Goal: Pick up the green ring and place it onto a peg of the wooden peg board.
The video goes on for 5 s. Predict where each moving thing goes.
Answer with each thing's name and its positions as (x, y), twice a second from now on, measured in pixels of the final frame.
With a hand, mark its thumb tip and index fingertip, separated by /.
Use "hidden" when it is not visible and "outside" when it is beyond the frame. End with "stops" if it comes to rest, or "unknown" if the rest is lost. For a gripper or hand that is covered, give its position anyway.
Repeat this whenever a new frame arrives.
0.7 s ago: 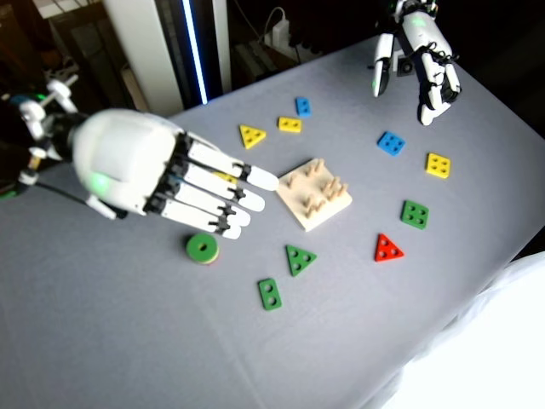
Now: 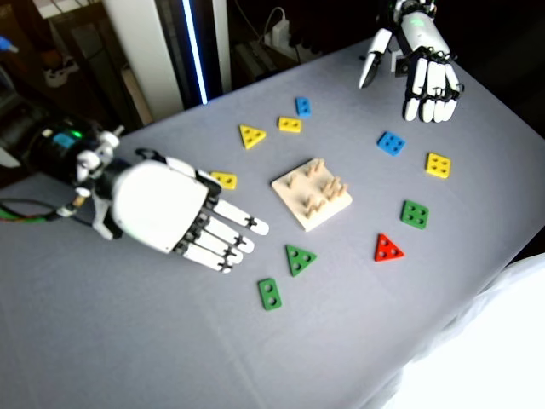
left robot hand: (218, 191)/(267, 230) (206, 211)/(251, 248) (198, 223)/(240, 255) (192, 232)/(230, 259) (215, 212)/(250, 231) (244, 186)/(276, 196) (274, 159)/(303, 160) (277, 164)/(306, 163) (279, 169)/(308, 166) (281, 173)/(310, 169) (281, 174)/(308, 172)

